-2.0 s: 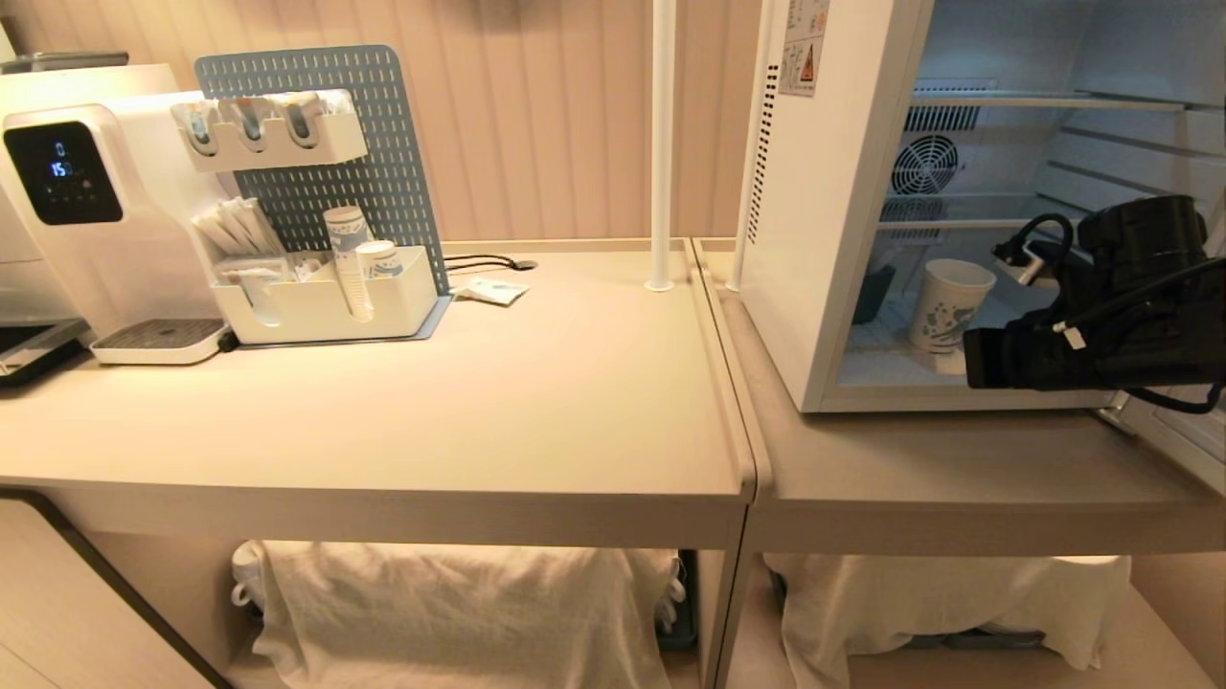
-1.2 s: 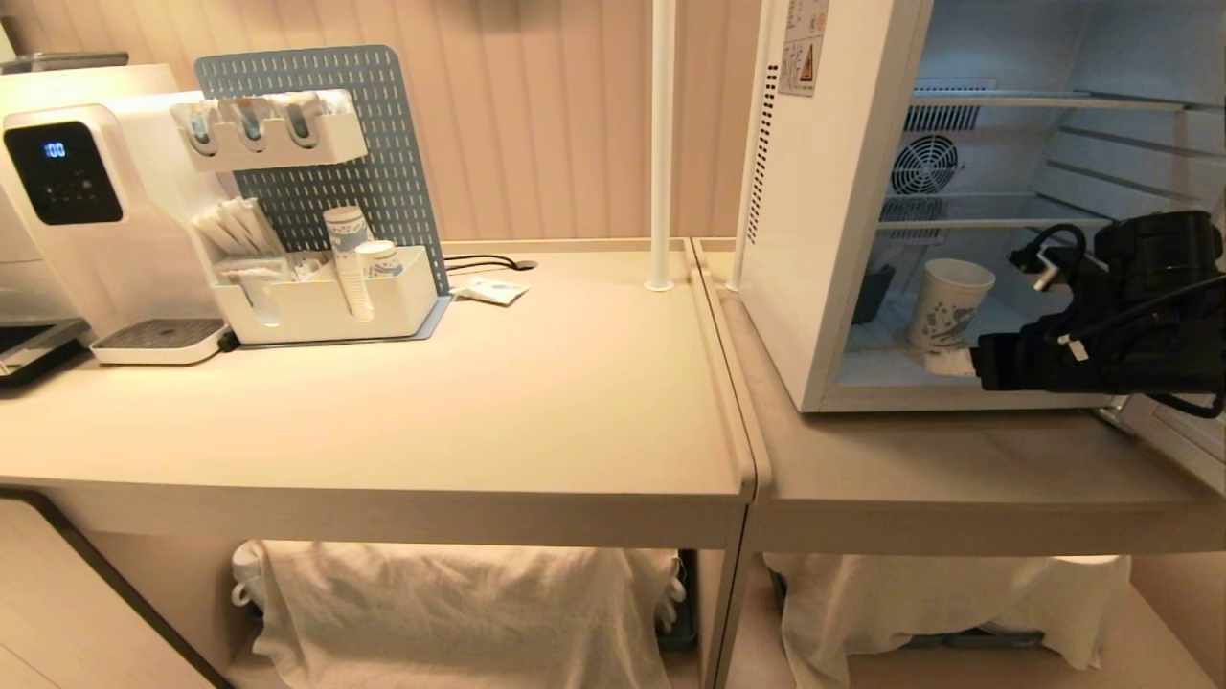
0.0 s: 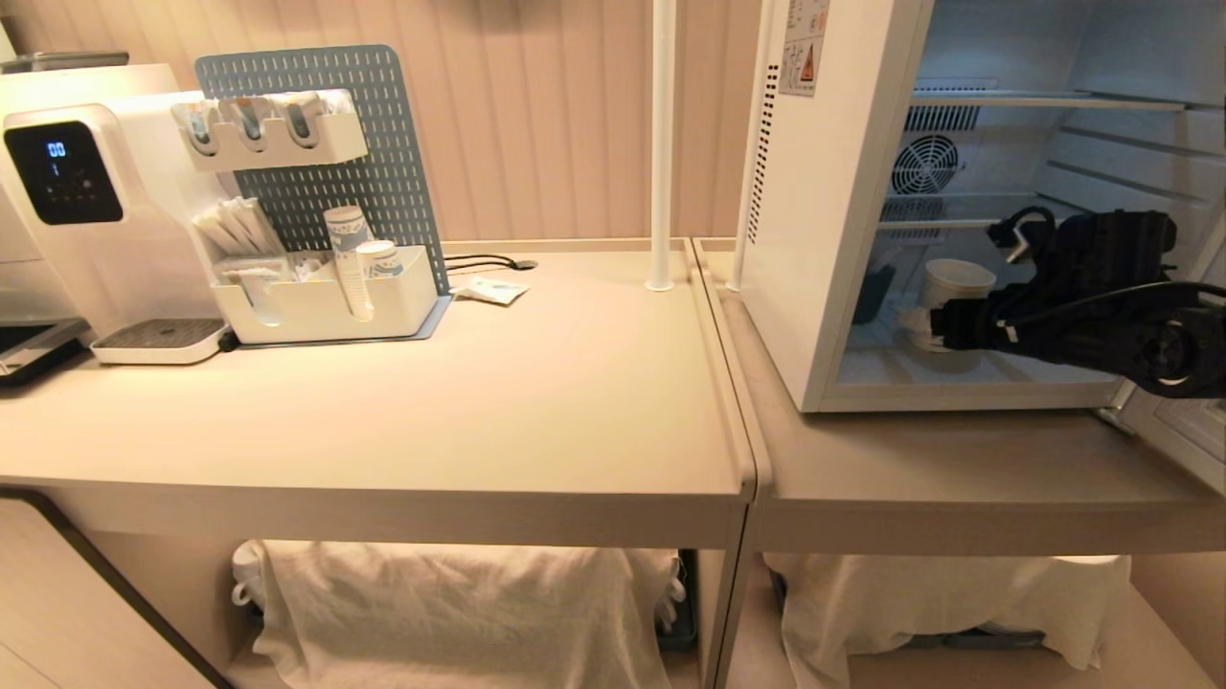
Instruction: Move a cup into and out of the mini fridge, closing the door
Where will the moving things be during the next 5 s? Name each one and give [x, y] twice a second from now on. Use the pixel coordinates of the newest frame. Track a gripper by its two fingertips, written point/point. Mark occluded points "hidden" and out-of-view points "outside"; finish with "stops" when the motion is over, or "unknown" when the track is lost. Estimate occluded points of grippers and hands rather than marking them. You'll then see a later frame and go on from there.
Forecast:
white paper cup with blue print: [948, 306] [948, 306] [954, 304] [961, 301] [1057, 332] [1169, 369] hidden hidden hidden hidden hidden
robot's right gripper: [898, 312]/[975, 306] [882, 305]/[958, 298] [888, 298]/[955, 292] [914, 297]/[950, 293] [951, 299]/[992, 294] [1151, 422]/[1207, 414] outside [1213, 687]/outside outside outside outside

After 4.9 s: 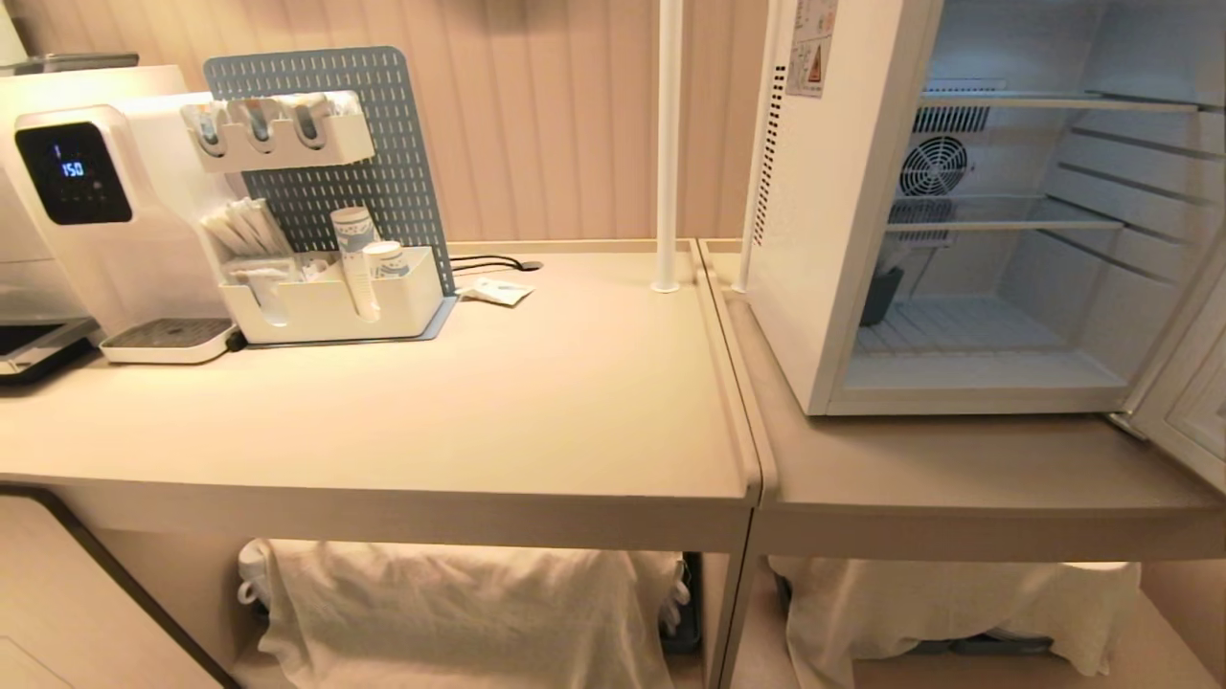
white paper cup with blue print: hidden hidden hidden hidden hidden hidden hidden [1149, 367] [1021, 344] [880, 322] [841, 336]
white-framed glass mini fridge door: [1197, 387] [1213, 406] hidden hidden hidden hidden hidden hidden hidden hidden hidden
robot's right gripper: outside outside outside outside outside outside outside outside [924, 346]/[964, 354] [827, 326]/[859, 319] [802, 330]/[831, 321]

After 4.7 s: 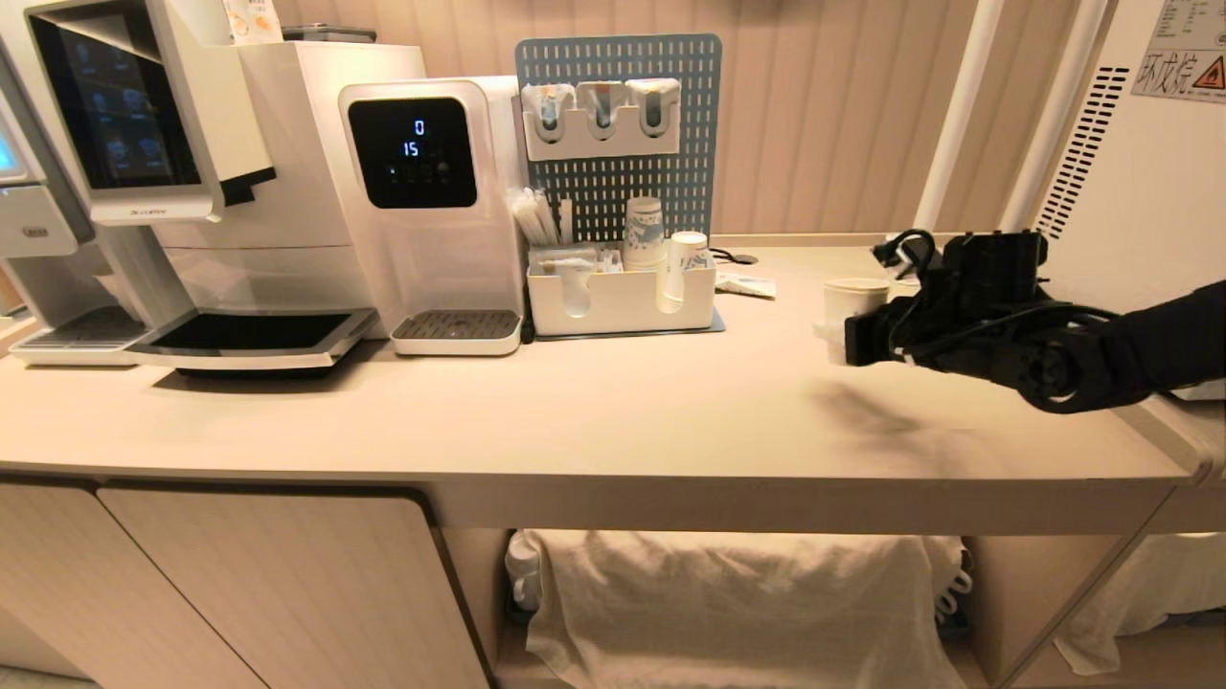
white paper cup with blue print: [854, 320] [835, 345] stops
robot's right gripper: [814, 324]/[845, 315] [799, 337]/[829, 329] [788, 356]/[837, 341] [817, 350]/[879, 331] [920, 370]/[954, 358] [1153, 498]/[1156, 496] outside outside stops

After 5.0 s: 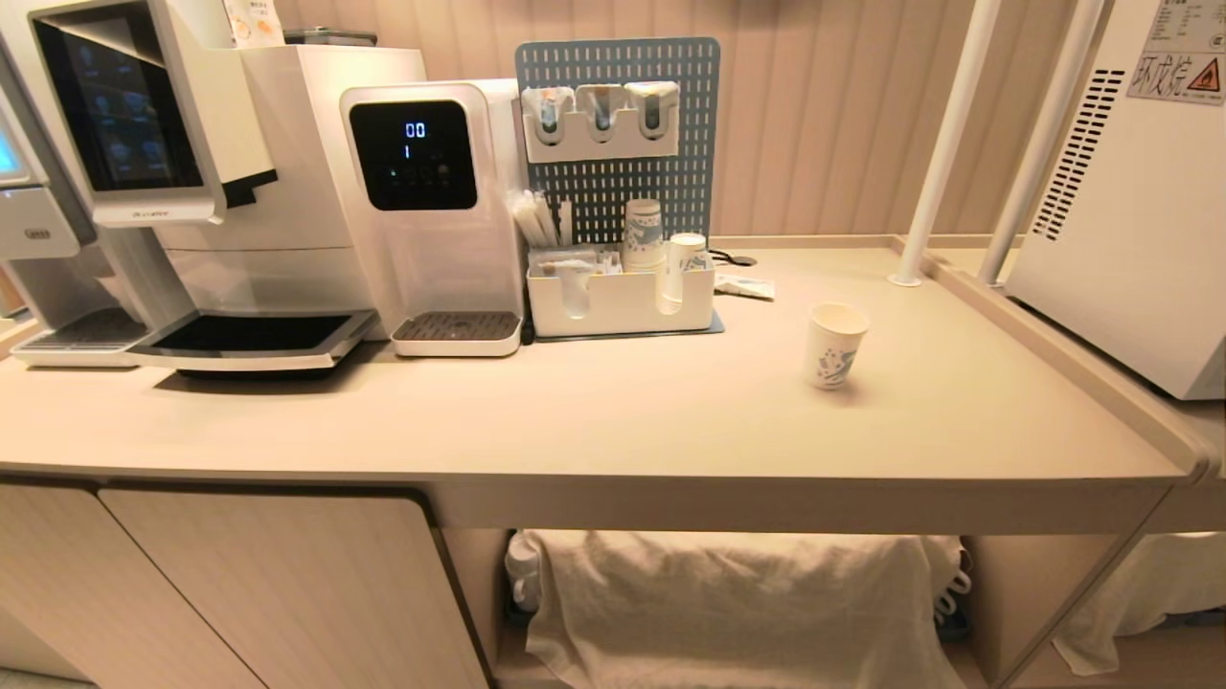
white paper cup with blue print: [833, 346] [806, 316] [773, 305] [723, 302] [658, 303] [593, 305] [528, 306] [464, 307] [400, 309] [337, 310] [291, 312]
white-framed glass mini fridge door: hidden hidden hidden hidden [1211, 327] [1193, 298] [1178, 263] [1155, 241] [1117, 234] [1064, 234] [1011, 234]

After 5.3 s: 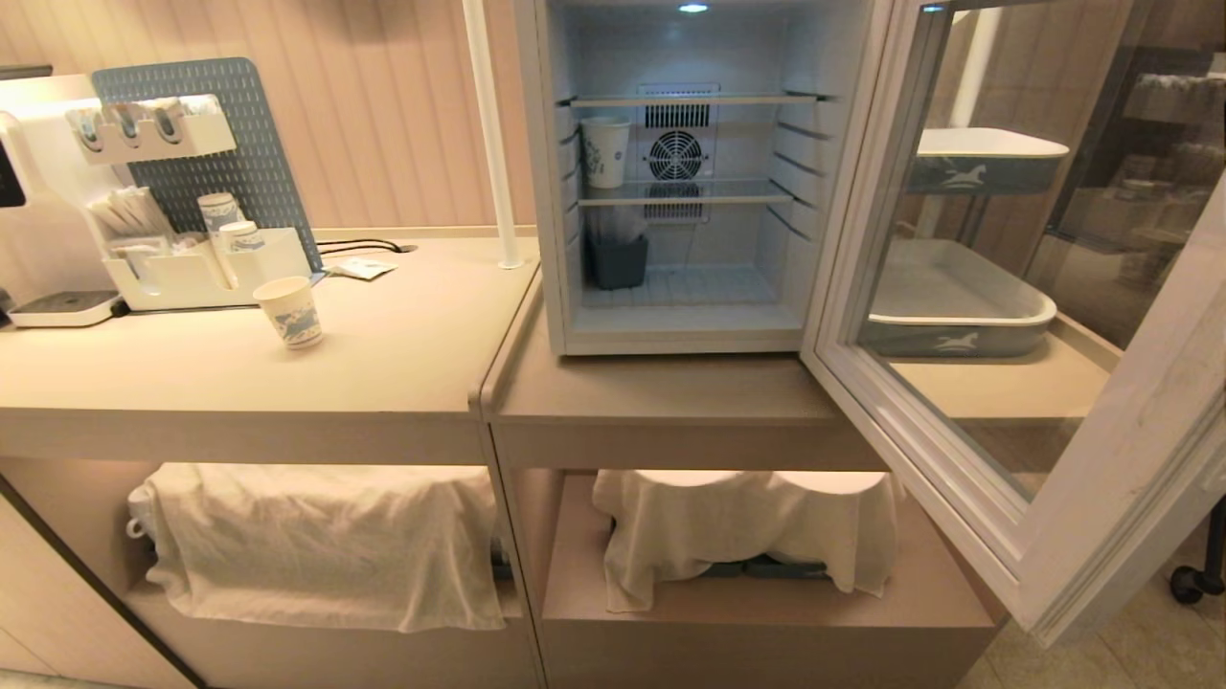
white-framed glass mini fridge door: [1011, 234] [1011, 234] [1011, 234] [1011, 234] [980, 236] [906, 231] [721, 195] [713, 181] stops
robot's right gripper: outside outside outside outside [1205, 231]/[1209, 232] [935, 204]/[939, 205] [890, 243]/[894, 244] [950, 252]/[953, 253] [986, 302]/[989, 302] [1213, 434]/[1217, 433] outside

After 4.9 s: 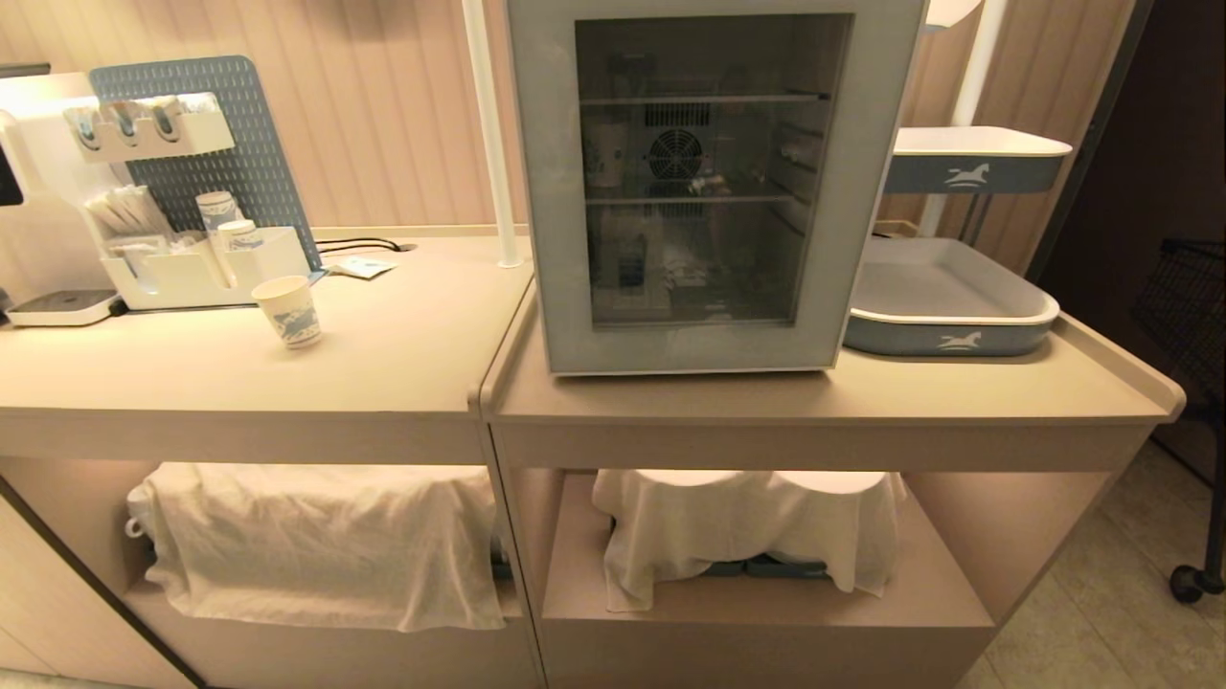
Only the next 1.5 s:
robot's right gripper: outside [838, 465]/[839, 463] outside outside

